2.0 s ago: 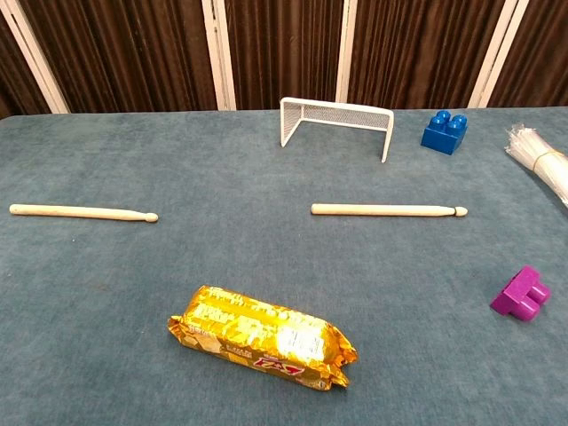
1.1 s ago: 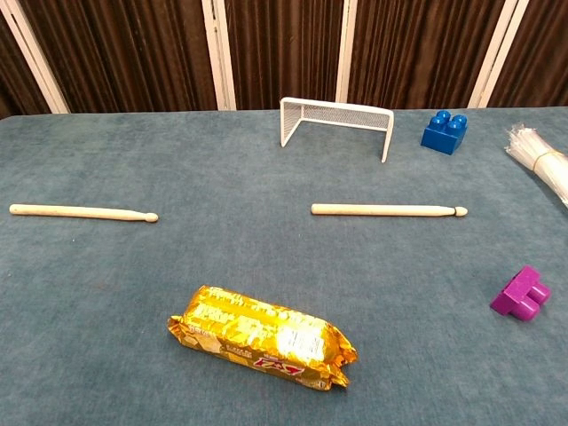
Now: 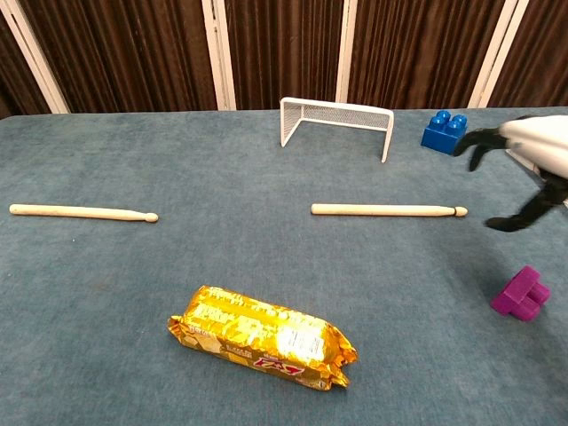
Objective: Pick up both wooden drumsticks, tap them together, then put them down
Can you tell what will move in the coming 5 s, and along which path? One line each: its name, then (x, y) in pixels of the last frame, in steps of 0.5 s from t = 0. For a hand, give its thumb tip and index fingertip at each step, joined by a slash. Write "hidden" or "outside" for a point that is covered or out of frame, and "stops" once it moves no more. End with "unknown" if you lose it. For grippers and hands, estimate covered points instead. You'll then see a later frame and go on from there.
wooden drumstick with black ring: (389, 210) (389, 210) (389, 210) (389, 210) (390, 211) (390, 210) (389, 210) (385, 210) (378, 206) (367, 165) (379, 109)
right hand: (486, 223)/(455, 154) (386, 217)/(369, 174) (394, 202)/(386, 182) (403, 211)/(398, 195) (401, 219)/(397, 203) (399, 219)/(397, 204) (399, 218)/(397, 204) (394, 219)/(392, 205) (384, 216)/(384, 201) (376, 178)/(376, 162) (390, 125)/(393, 110)

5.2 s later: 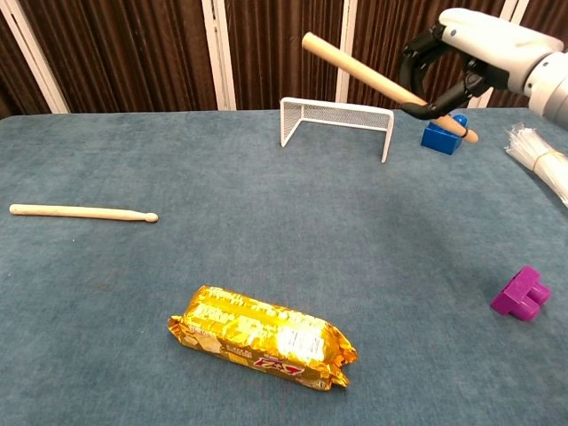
plain wooden drumstick: (83, 212) (83, 212) (83, 213) (80, 217) (75, 224) (75, 225) (69, 225) (67, 222) (78, 204) (93, 178) (149, 132)
wooden drumstick with black ring: (390, 89) (417, 67) (431, 68) (443, 67) (453, 68) (453, 71) (453, 73) (454, 72) (447, 64) (434, 51) (377, 4)
left hand: outside (29, 209)/(52, 178) (52, 217)/(65, 193) (54, 231)/(56, 212) (50, 231)/(47, 218) (53, 232)/(46, 221) (46, 233)/(36, 223) (45, 231)/(35, 221) (59, 214)/(48, 204) (76, 190)/(65, 179) (129, 154)/(118, 145)
right hand: (401, 106)/(406, 91) (429, 87)/(433, 71) (441, 87)/(447, 72) (451, 85)/(458, 70) (460, 85)/(466, 70) (461, 89)/(467, 73) (460, 90)/(467, 75) (461, 89)/(468, 74) (455, 82)/(462, 66) (443, 71)/(449, 55) (360, 3)/(366, 0)

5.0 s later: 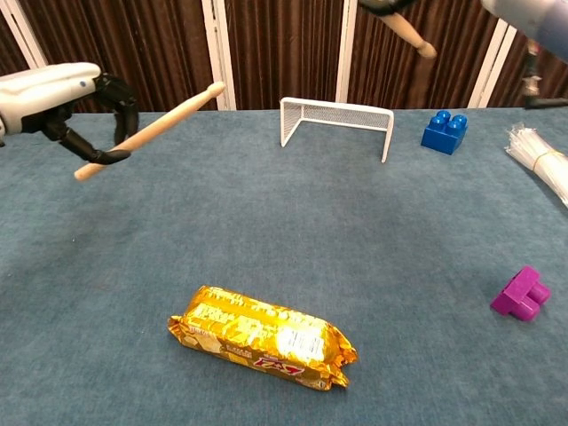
plain wooden drumstick: (149, 132) (189, 118) (217, 79) (209, 66) (208, 51) (223, 47) (236, 37) (236, 30) (236, 30) (226, 36) (147, 90)
wooden drumstick with black ring: (377, 4) (316, 5) (305, 10) (311, 12) (314, 16) (309, 15) (309, 16) (309, 13) (310, 11) (328, 15) (355, 59)
left hand: (129, 154)/(118, 145) (166, 144)/(156, 135) (198, 114)/(185, 107) (193, 98)/(178, 91) (194, 82)/(178, 76) (211, 76)/(194, 70) (224, 64)/(207, 58) (225, 55)/(209, 49) (224, 58)/(207, 52) (205, 71)/(189, 64) (123, 114)/(110, 103)
right hand: (360, 3)/(366, 0) (321, 20)/(328, 3) (311, 25)/(328, 9) (317, 27)/(335, 10) (320, 30)/(338, 14) (315, 30)/(332, 13) (315, 30)/(332, 13) (315, 28)/(333, 11) (313, 25)/(333, 9) (331, 29)/(342, 10) (366, 75)/(363, 53)

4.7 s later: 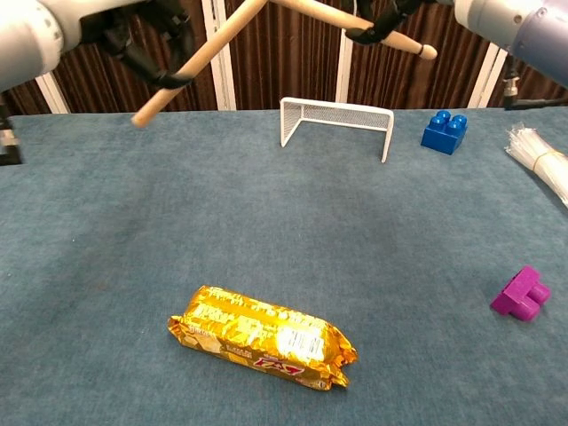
plain wooden drumstick: (218, 41) (99, 122) (101, 176) (101, 210) stops
wooden drumstick with black ring: (342, 19) (364, 85) (356, 146) (355, 180) (364, 177) (372, 175) (383, 176) (391, 177) (387, 182) (394, 198) (396, 204)
left hand: (191, 80)/(176, 72) (78, 138)/(67, 124) (81, 187)/(70, 175) (83, 218)/(73, 206) (82, 217)/(75, 205) (76, 213)/(82, 191) (56, 188)/(81, 147) (11, 142)/(37, 95) (3, 148)/(28, 101) (0, 146)/(24, 96) outside
right hand: (347, 33)/(350, 12) (378, 103)/(373, 81) (366, 158)/(363, 141) (361, 189)/(360, 174) (370, 187)/(369, 172) (378, 185)/(378, 171) (388, 184)/(387, 170) (398, 183)/(394, 170) (398, 184)/(391, 174) (414, 185)/(393, 162) (465, 146)/(444, 88)

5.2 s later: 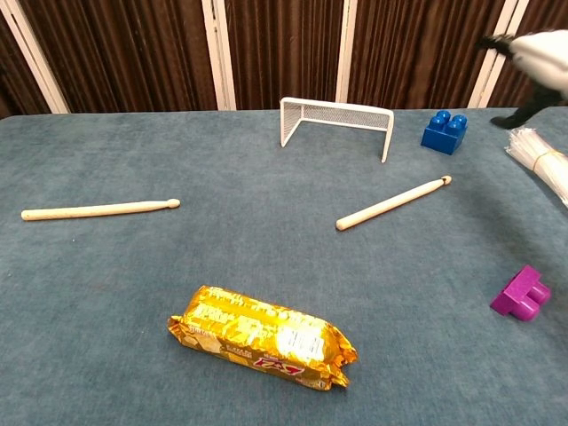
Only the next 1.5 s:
robot's right hand: (494, 79) outside outside outside

